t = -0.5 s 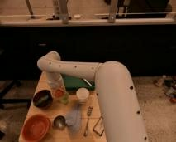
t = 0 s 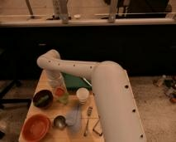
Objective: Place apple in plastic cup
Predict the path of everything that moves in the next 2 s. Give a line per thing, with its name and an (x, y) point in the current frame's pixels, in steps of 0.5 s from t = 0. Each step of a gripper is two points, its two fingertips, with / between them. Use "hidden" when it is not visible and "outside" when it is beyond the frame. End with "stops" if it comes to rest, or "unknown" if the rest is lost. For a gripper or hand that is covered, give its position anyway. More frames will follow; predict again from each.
red apple: (60, 92) (62, 92) (63, 92) (63, 92) (63, 94)
robot's right gripper: (60, 95)/(59, 95) (63, 95)/(62, 95) (67, 94)/(59, 97) (71, 92)/(53, 98) (72, 92)/(53, 98)

